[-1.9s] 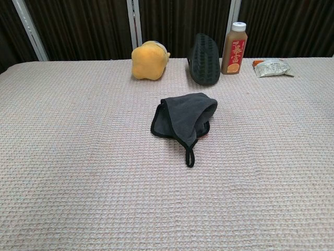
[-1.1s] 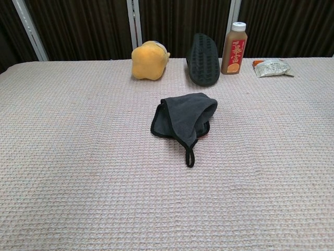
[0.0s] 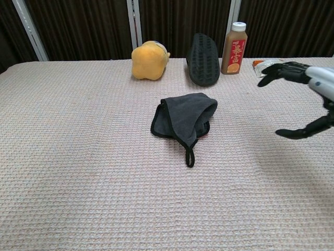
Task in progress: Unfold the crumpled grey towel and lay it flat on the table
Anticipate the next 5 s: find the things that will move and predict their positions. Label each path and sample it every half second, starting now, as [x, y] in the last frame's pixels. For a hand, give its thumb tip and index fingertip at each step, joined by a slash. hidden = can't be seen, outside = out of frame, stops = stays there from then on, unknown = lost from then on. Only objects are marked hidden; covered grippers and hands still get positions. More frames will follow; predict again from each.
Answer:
grey and red towel: [184, 119] [184, 119] [184, 119] [182, 116] [182, 113] [183, 110] [184, 108] [187, 103] [212, 70] [218, 53] [213, 49]
right robot hand: [276, 132]/[258, 86] [221, 141]/[208, 94] [196, 145]/[189, 102] [182, 135]/[179, 91] [184, 112]/[182, 72] [193, 102]/[194, 79] [201, 95]/[198, 88] [211, 78]/[209, 67] outside outside outside

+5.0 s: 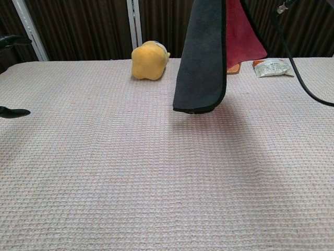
grey and red towel: [213, 49] [203, 50] [200, 49] [197, 48] [191, 47] [185, 47] [179, 47] [176, 48] [176, 50] [179, 51] [179, 53]
left robot hand: [29, 112]/[31, 42] [70, 113]/[73, 46] [101, 111]/[101, 46] [126, 99]/[120, 35] [142, 87]/[132, 25] [156, 93]/[146, 34] [159, 94]/[150, 39] [154, 94]/[146, 40] [140, 91]/[135, 65] [136, 81]/[133, 71] [132, 74]/[129, 67]

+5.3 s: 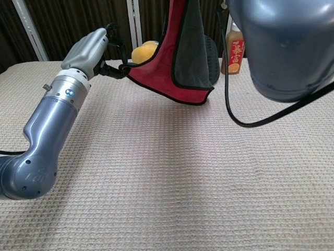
grey and red towel: [179, 53] [183, 56] [186, 56] [178, 47] [182, 50] [185, 52] [188, 53] [189, 59] [184, 84] [183, 98] [181, 107]
left robot hand: [129, 70]/[125, 64] [126, 48]/[122, 41] [126, 17]/[123, 8] outside outside [137, 2]/[135, 0] [142, 1]/[140, 0] [146, 6]/[143, 5] [135, 38]/[132, 29] [129, 65]/[125, 56] [118, 87]/[114, 77]
right robot hand: outside outside outside outside outside outside outside outside [235, 42]/[233, 34] [234, 72]/[232, 65] [238, 93]/[236, 86]

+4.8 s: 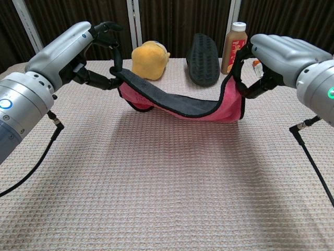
grey and red towel: [182, 104] [179, 112] [179, 120] [178, 128] [179, 135] [180, 142] [181, 145] [182, 149] [183, 151] [183, 152] [182, 154]
left robot hand: [122, 81]/[118, 71] [112, 97]/[109, 87] [111, 106]/[107, 96] [110, 120]/[107, 109] [114, 139]/[112, 128] [120, 154]/[117, 143] [121, 164]/[119, 153] [123, 176]/[121, 165] [125, 184]/[123, 173] [128, 187]/[126, 176] [129, 204]/[144, 159]
right robot hand: [238, 85]/[236, 77] [238, 105]/[236, 98] [241, 114]/[239, 106] [241, 128]/[239, 120] [241, 140]/[239, 133] [241, 148]/[239, 141] [243, 154]/[241, 148] [247, 163]/[245, 156] [248, 168]/[246, 161] [248, 172]/[246, 165] [255, 185]/[235, 149]

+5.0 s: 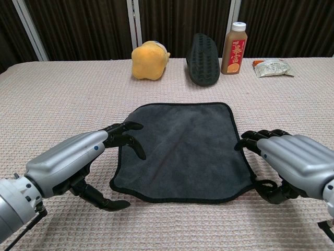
left robot hand: [129, 204]/[144, 159] [102, 191]/[123, 131] [95, 142]/[114, 100] [108, 131]/[127, 94] [120, 131]/[140, 92] [128, 133]/[148, 99] [123, 135]/[144, 98] [118, 138]/[140, 102] [125, 133]/[145, 98] [127, 127]/[140, 104] [126, 131]/[131, 119]
right robot hand: [255, 185]/[235, 149] [264, 180]/[243, 132] [306, 151]/[289, 105] [325, 139]/[310, 93] [332, 132]/[319, 87] [333, 131]/[323, 84] stops

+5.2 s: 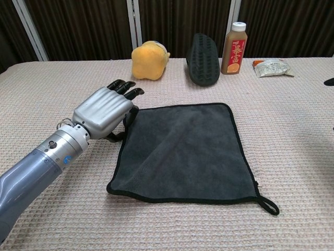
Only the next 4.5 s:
grey and red towel: [183, 155] [183, 155] [183, 155] [183, 155] [183, 155] [183, 155] [183, 155] [179, 155] [174, 155] [171, 154]
left robot hand: [125, 134]/[128, 124] [126, 130]/[128, 125] [121, 127]/[120, 124] [111, 123]/[108, 120] [112, 135]/[109, 132] [107, 131]/[127, 95] [106, 137]/[134, 111] [101, 140]/[128, 122] [93, 138]/[121, 120] [92, 139]/[121, 114]
right robot hand: [333, 128]/[324, 83] [333, 130]/[325, 85] [330, 130]/[321, 85] [330, 131]/[320, 86] [329, 130]/[319, 85] stops

